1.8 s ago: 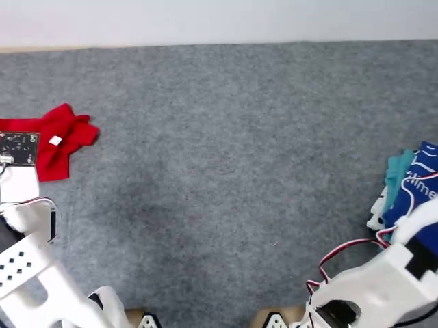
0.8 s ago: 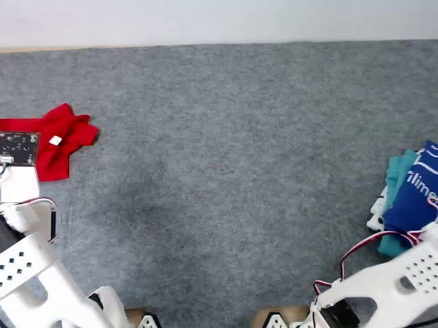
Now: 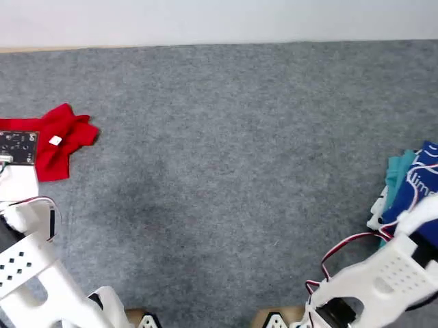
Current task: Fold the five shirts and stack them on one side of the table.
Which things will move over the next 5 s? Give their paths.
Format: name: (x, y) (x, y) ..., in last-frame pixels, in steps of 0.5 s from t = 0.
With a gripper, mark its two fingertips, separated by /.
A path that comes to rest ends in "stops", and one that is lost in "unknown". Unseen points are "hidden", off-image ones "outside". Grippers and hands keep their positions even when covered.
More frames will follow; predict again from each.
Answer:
red shirt: (45, 145) (45, 145) (45, 145) (45, 145) (45, 143) (46, 139) (48, 133) (85, 125) (118, 130) (133, 143) (149, 157)
left gripper: (29, 189)/(36, 189) (18, 178)/(29, 178) (3, 162)/(26, 166) (14, 157)/(47, 169) (31, 153)/(57, 165) (45, 138)/(52, 142) (54, 114)/(60, 117) (108, 108)/(114, 111) (139, 124)/(145, 127) (136, 145)/(142, 149) (134, 166)/(139, 171)
right gripper: outside (420, 144)/(437, 148) (375, 173)/(395, 176) (363, 195)/(375, 196) (361, 197)/(372, 199) (361, 197)/(372, 199) (364, 200)/(374, 201) (363, 207)/(373, 207) (361, 211)/(371, 211) stops

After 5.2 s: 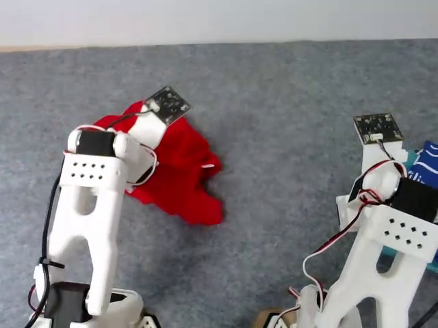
red shirt: (155, 162) (155, 166) (155, 166) (155, 166) (155, 166) (154, 166) (152, 165) (144, 159) (137, 154) (127, 156) (116, 161)
left gripper: (133, 175)/(138, 180) (124, 174)/(155, 195) (157, 180)/(194, 199) (161, 177)/(196, 187) (168, 186)/(194, 194) (176, 193)/(186, 196) (168, 187)/(175, 189) (134, 155)/(142, 157) (100, 123)/(110, 125) (70, 129)/(80, 131) (42, 146)/(50, 147)
right gripper: (359, 215)/(369, 214) (358, 215)/(368, 214) (358, 215)/(368, 214) (358, 215)/(368, 214) (358, 215)/(368, 214) (358, 215)/(368, 214) (356, 214)/(366, 213) (348, 213)/(358, 211) (339, 211)/(349, 209) (280, 197)/(292, 190) (209, 179)/(222, 167)

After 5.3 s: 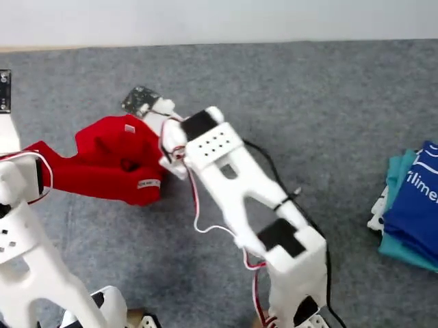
red shirt: (109, 164) (111, 163) (112, 163) (111, 164) (112, 161) (125, 140) (151, 115) (155, 137) (157, 194) (166, 225) (163, 207)
left gripper: (25, 156)/(33, 156) (27, 157)/(35, 157) (29, 158)/(36, 158) (29, 158)/(36, 158) (30, 150)/(38, 150) (29, 104)/(38, 103) (14, 54)/(19, 52) (0, 76)/(0, 74) (0, 124)/(0, 122) outside outside
right gripper: (166, 168)/(180, 153) (155, 170)/(172, 152) (144, 173)/(164, 150) (164, 169)/(169, 163) (168, 153)/(173, 148) (204, 98)/(210, 93) (281, 52)/(290, 45) (330, 89)/(344, 70) (354, 166)/(377, 133) (366, 198)/(392, 172) (348, 174)/(368, 154)

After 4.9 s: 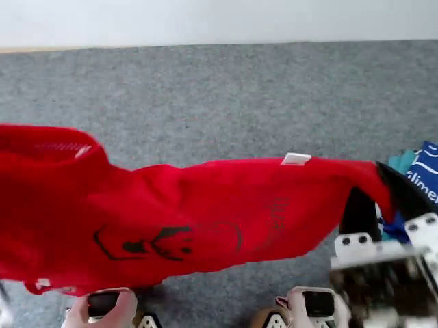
red shirt: (163, 216) (166, 169) (174, 167) (183, 165) (184, 160) (185, 156) (187, 182) (188, 191) (188, 195) (181, 182) (156, 129)
left gripper: outside (16, 49)/(27, 46) (60, 44)/(69, 43) (103, 39)/(112, 40) (112, 46)/(119, 47) (120, 53)/(126, 55) (120, 117)/(125, 121) (120, 149)/(125, 153) (116, 178)/(122, 182) (89, 132)/(96, 136) (2, 14)/(10, 13)
right gripper: (357, 186)/(378, 163) (313, 128)/(326, 119) (297, 110)/(307, 102) (280, 92)/(287, 85) (278, 87)/(284, 81) (275, 81)/(281, 76) (279, 121)/(284, 116) (287, 142)/(293, 137) (295, 154)/(300, 150) (301, 124)/(307, 119) (332, 91)/(341, 82)

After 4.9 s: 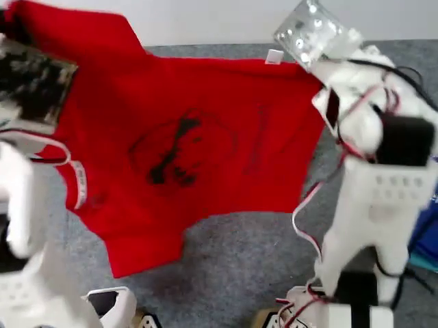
red shirt: (162, 130) (135, 126) (154, 192) (172, 188) (185, 184) (190, 177) (191, 174) (192, 187) (193, 198) (193, 204) (193, 205)
left gripper: (3, 14)/(13, 13) (0, 17)/(0, 15) (0, 85)/(0, 83) (60, 67)/(65, 67) (101, 59)/(109, 60) (110, 53)/(118, 56) (116, 57)/(123, 60) (122, 103)/(128, 107) (129, 148)/(135, 152) (127, 181)/(132, 185) (122, 192)/(128, 197)
right gripper: (324, 83)/(332, 75) (363, 125)/(380, 110) (369, 180)/(394, 152) (328, 172)/(342, 157) (302, 149)/(309, 141) (298, 110)/(304, 104) (294, 106)/(300, 100) (294, 130)/(299, 125) (296, 157)/(302, 152) (297, 178)/(302, 173) (295, 194)/(301, 190)

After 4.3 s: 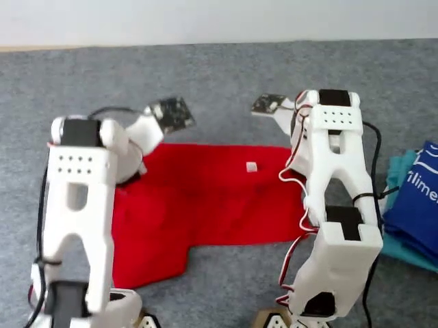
left gripper: (129, 176)/(134, 180) (124, 188)/(129, 192) (119, 199)/(125, 204) (115, 214)/(120, 218) (110, 225)/(118, 232) (104, 224)/(117, 237) (98, 222)/(116, 243) (94, 220)/(115, 240) (38, 215)/(74, 223) (36, 215)/(73, 222) (40, 215)/(75, 222)
right gripper: (298, 172)/(303, 167) (296, 188)/(301, 183) (294, 204)/(300, 199) (299, 219)/(305, 215) (309, 228)/(315, 221) (309, 228)/(319, 217) (309, 228)/(322, 213) (294, 214)/(313, 200) (280, 193)/(300, 182) (271, 160)/(291, 156) (272, 154)/(289, 150)

